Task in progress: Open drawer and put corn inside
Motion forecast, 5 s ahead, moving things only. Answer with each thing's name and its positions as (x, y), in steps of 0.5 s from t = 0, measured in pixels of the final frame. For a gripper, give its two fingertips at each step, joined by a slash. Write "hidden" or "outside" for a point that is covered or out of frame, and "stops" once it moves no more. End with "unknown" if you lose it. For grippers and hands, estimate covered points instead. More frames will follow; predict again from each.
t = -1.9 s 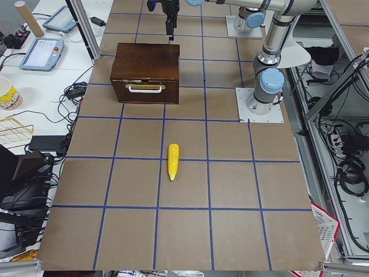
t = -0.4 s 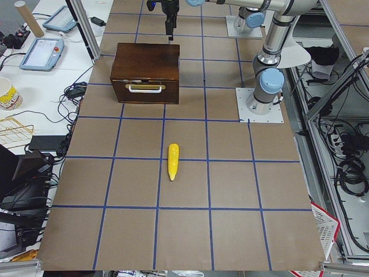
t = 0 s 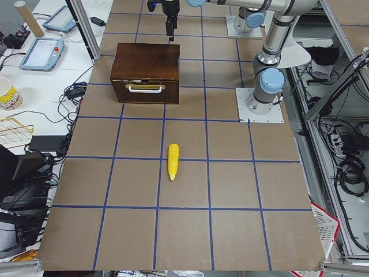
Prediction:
robot's left gripper: (172, 41)/(175, 30) (172, 45)/(174, 33) (161, 63)/(163, 49) (149, 87)/(151, 71) (145, 99)/(147, 83) (145, 103)/(146, 86) (146, 104)/(147, 87) (147, 105)/(148, 89) (149, 106)/(149, 90) stops

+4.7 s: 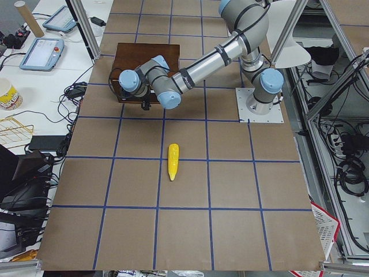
wooden drawer with white handle: (145, 85) (145, 86) (145, 86) (145, 86) (144, 88) (144, 90) (144, 92) (144, 94) stops
robot's left gripper: (150, 106)/(150, 90) (150, 107)/(150, 91) (148, 108)/(149, 92) (148, 110)/(148, 94) (146, 113)/(147, 97) (145, 117)/(146, 101) (145, 118)/(146, 102) (145, 122)/(145, 106) (144, 125)/(144, 109) stops

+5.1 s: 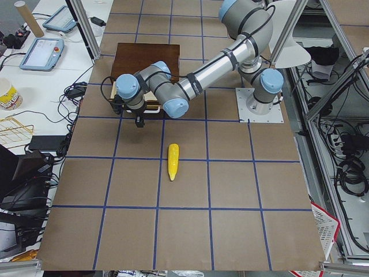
yellow corn cob: (173, 162) (173, 162) (173, 162) (173, 162) (173, 162) (173, 162) (173, 162) (173, 162) (172, 162) (170, 161) (166, 155)
robot's left gripper: (143, 124)/(144, 108) (150, 122)/(155, 106) (164, 128)/(174, 113) (162, 143)/(177, 133) (159, 148)/(176, 145) (163, 155)/(180, 155) (165, 158)/(182, 159) (165, 160)/(181, 162) (166, 159)/(178, 161) (168, 159)/(175, 160) (164, 156)/(171, 157)

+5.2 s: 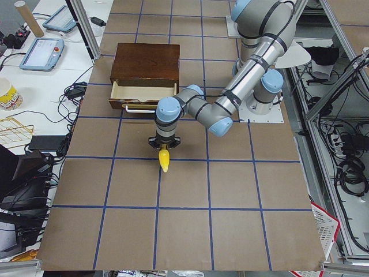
yellow corn cob: (164, 152) (156, 124) (148, 96) (144, 88) (141, 83) (137, 87) (137, 88) (138, 90) (139, 93) (140, 96) (140, 97)
robot's left gripper: (160, 150)/(167, 150) (151, 120)/(157, 118) (145, 98)/(148, 94) (142, 87)/(144, 83) (140, 87)/(141, 83) (135, 91)/(136, 87) (135, 92)/(136, 88) (136, 93)/(137, 89) (136, 96)/(138, 86) (137, 87)/(141, 74) (148, 57)/(152, 44)

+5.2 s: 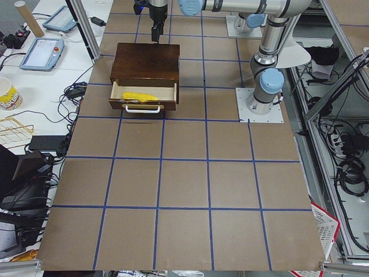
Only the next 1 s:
robot's left gripper: (157, 47)/(161, 36) (169, 48)/(173, 36) (167, 48)/(171, 37)

